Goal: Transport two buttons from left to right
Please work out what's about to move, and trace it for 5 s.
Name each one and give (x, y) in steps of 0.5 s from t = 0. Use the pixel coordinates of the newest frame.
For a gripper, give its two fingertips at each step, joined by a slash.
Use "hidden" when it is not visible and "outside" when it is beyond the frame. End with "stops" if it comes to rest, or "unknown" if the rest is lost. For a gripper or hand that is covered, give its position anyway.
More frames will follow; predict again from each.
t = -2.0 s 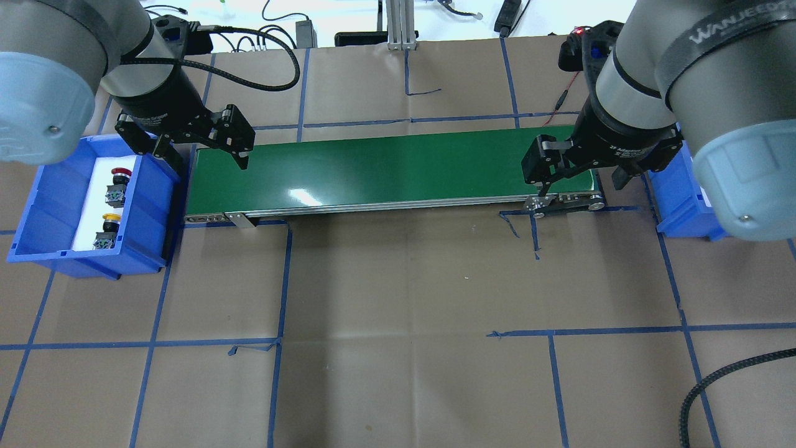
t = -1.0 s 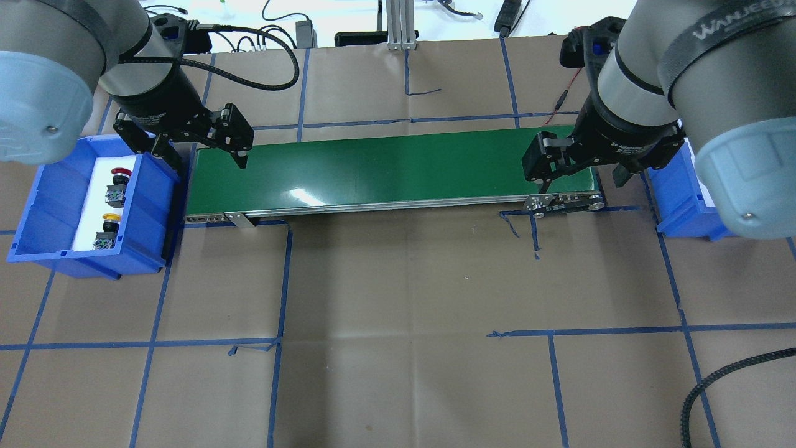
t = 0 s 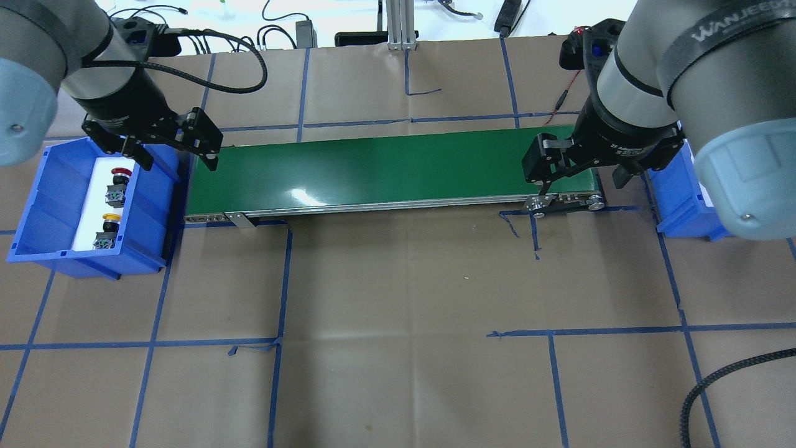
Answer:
yellow-capped push button: (108, 230) (108, 230) (108, 230) (108, 230) (108, 230) (108, 230) (108, 230) (108, 230) (99, 228) (65, 195) (72, 167)
robot's left gripper: (166, 169)/(224, 167) (73, 174)/(130, 172) (14, 202)/(67, 199) (33, 214)/(82, 212) (61, 224)/(106, 223) (80, 233)/(123, 231) (88, 237)/(129, 235) (94, 240)/(132, 238) (105, 244)/(123, 242) (59, 213)/(79, 211) (54, 184)/(75, 183)

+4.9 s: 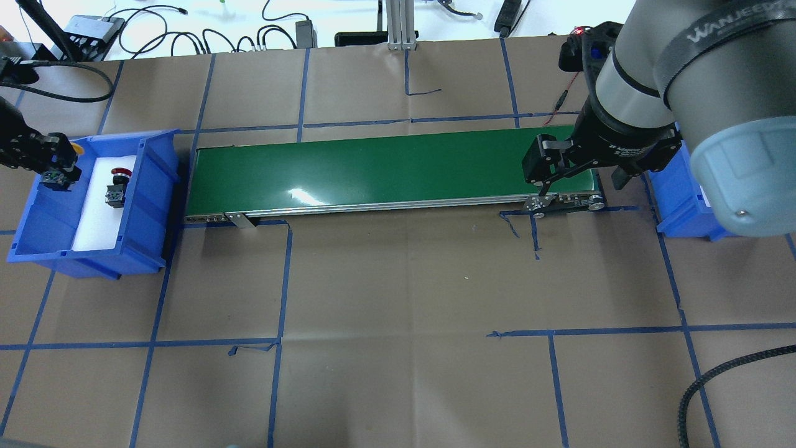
yellow-capped push button: (63, 168) (142, 155) (202, 164) (220, 169) (229, 172) (243, 173) (252, 172) (261, 171) (273, 171) (282, 170) (294, 169)
robot's left gripper: (50, 187)/(70, 185) (123, 164)/(144, 164) (192, 173)/(211, 172) (220, 179)/(238, 178) (222, 181)/(241, 180) (202, 165)/(244, 162) (179, 150)/(227, 147) (144, 146)/(196, 142) (78, 156)/(129, 156) (48, 173)/(95, 173) (68, 178)/(111, 179)

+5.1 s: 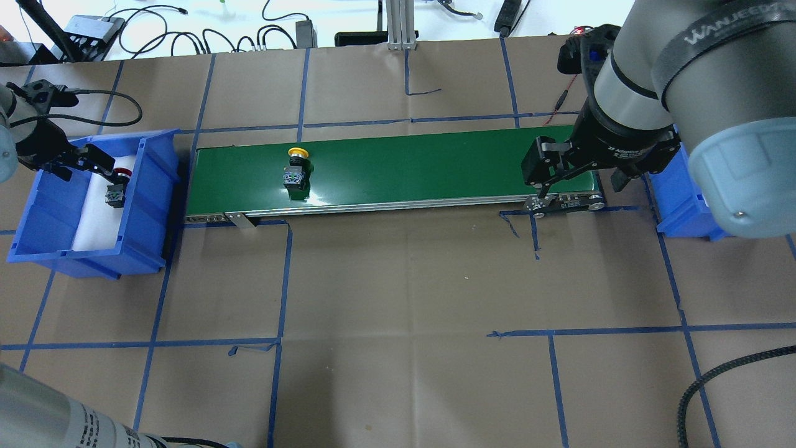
yellow-capped push button: (296, 169) (306, 168) (314, 168) (323, 167) (331, 167) (343, 166) (355, 165) (365, 164) (375, 164) (388, 163) (399, 162)
red-capped push button: (118, 187) (118, 187) (116, 185) (113, 182) (110, 179) (86, 167) (72, 154) (114, 145) (164, 145) (207, 158) (214, 162)
robot's left gripper: (72, 180)/(114, 180) (90, 189)/(130, 190) (102, 194)/(140, 194) (110, 194)/(138, 195) (104, 184)/(123, 185) (79, 171)/(99, 172) (60, 163)/(82, 164) (104, 151)/(126, 151) (165, 150)/(188, 149) (202, 162)/(224, 163) (209, 165)/(229, 168)

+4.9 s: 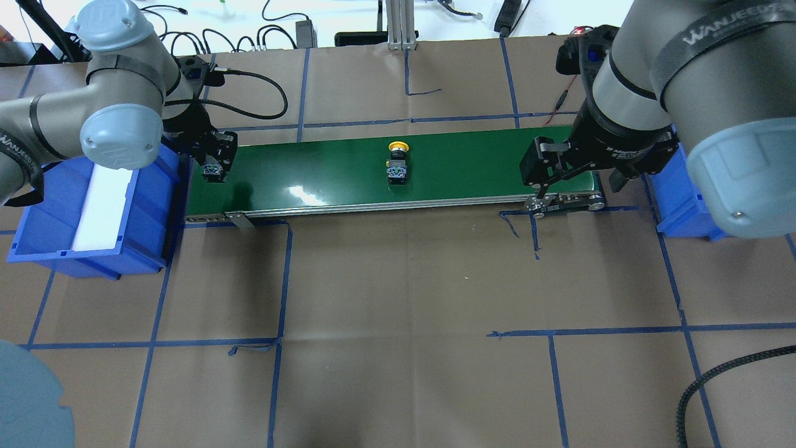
yellow-capped push button: (398, 162) (409, 162) (415, 162) (431, 161) (437, 160) (447, 159) (459, 158) (473, 158) (488, 157) (500, 156) (512, 155)
red-capped push button: (214, 162) (219, 166) (223, 168) (232, 174) (238, 174) (249, 174) (260, 173) (275, 173) (289, 172) (301, 171) (313, 170)
robot's left gripper: (209, 165)/(229, 167) (213, 169)/(232, 171) (216, 174)/(236, 174) (209, 178)/(244, 178) (190, 158)/(235, 159) (176, 151)/(228, 151) (187, 159)/(247, 158) (186, 165)/(246, 163) stops
robot's right gripper: (541, 192)/(610, 187) (541, 192)/(610, 187) (541, 193)/(610, 188) (541, 193)/(610, 187) (530, 179)/(594, 173) (517, 137)/(575, 132) (522, 126)/(578, 123) (506, 125)/(556, 123) (487, 126)/(533, 126) (486, 139)/(530, 138) (491, 153)/(534, 152)

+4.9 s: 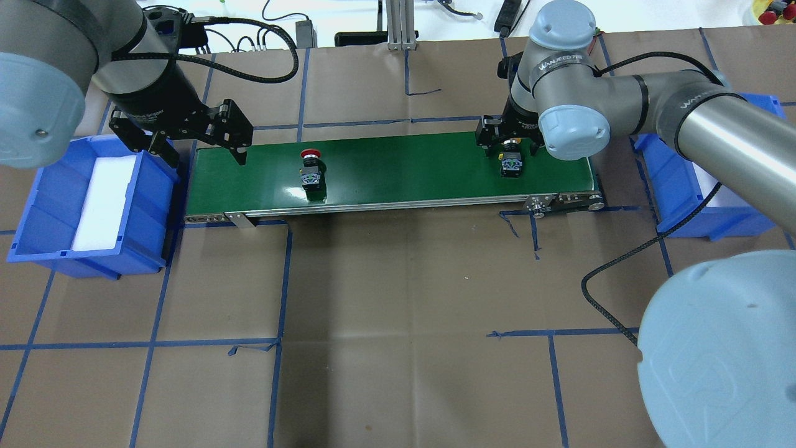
yellow-capped push button: (511, 156) (519, 146) (527, 136) (668, 80) (757, 83) (738, 127) (732, 154) (725, 176) (719, 182) (712, 187) (711, 187)
red-capped push button: (312, 171) (322, 170) (332, 169) (347, 168) (356, 167) (371, 167) (381, 166) (393, 164) (405, 163) (416, 163) (427, 162)
robot's right gripper: (490, 152)/(534, 151) (505, 162)/(529, 161) (526, 133)/(546, 132) (649, 84)/(671, 81) (746, 89)/(767, 84) (726, 128)/(745, 122) (720, 162)/(738, 156) (713, 182)/(731, 176) (706, 193)/(723, 187) (702, 191)/(734, 180) (710, 168)/(749, 154)

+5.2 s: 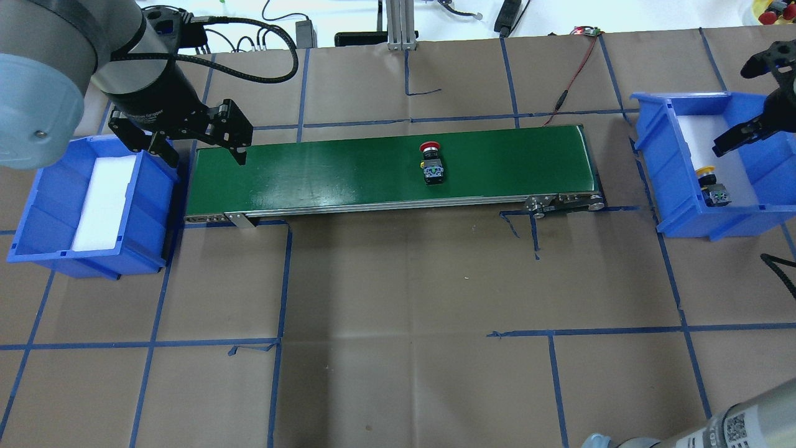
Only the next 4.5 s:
red-capped push button: (432, 162) (444, 161) (456, 160) (468, 160) (479, 159) (490, 159) (501, 158) (512, 158) (522, 159) (526, 164)
robot's right gripper: (723, 145)/(765, 129) (723, 95)/(774, 77) (651, 77)/(705, 67) (565, 100)/(619, 95) (516, 129)/(569, 129) (505, 146)/(554, 146) (495, 150)/(540, 150) (491, 150)/(533, 150) (494, 157)/(533, 156) (507, 178)/(536, 178)

